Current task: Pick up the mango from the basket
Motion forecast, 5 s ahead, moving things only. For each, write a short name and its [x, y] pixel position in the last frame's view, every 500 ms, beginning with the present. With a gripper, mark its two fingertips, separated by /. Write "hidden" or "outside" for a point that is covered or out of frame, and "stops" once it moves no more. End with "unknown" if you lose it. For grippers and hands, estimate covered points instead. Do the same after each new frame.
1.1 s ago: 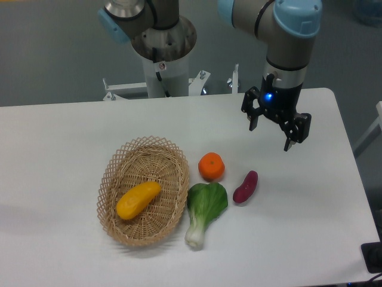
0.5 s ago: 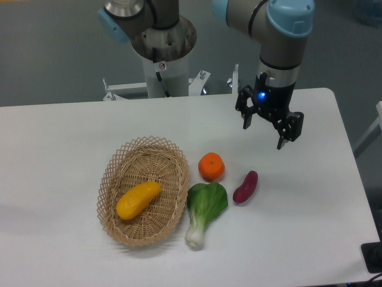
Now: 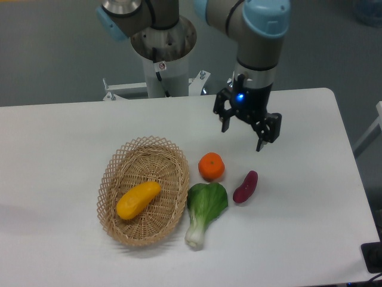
yellow mango: [138, 200] [138, 200] [138, 200] [138, 200] [138, 200] [138, 200] [139, 201] [139, 202] [149, 200] [188, 185] [247, 160]
gripper: [259, 148]/[227, 130] [234, 160]/[200, 145] [190, 168]/[159, 153] [162, 197]/[132, 182] [155, 204]/[127, 189] [152, 207]/[125, 192] [152, 207]/[126, 192] [147, 206]/[132, 197] [147, 206]/[132, 197] [197, 190]/[180, 182] [258, 165]/[241, 155]

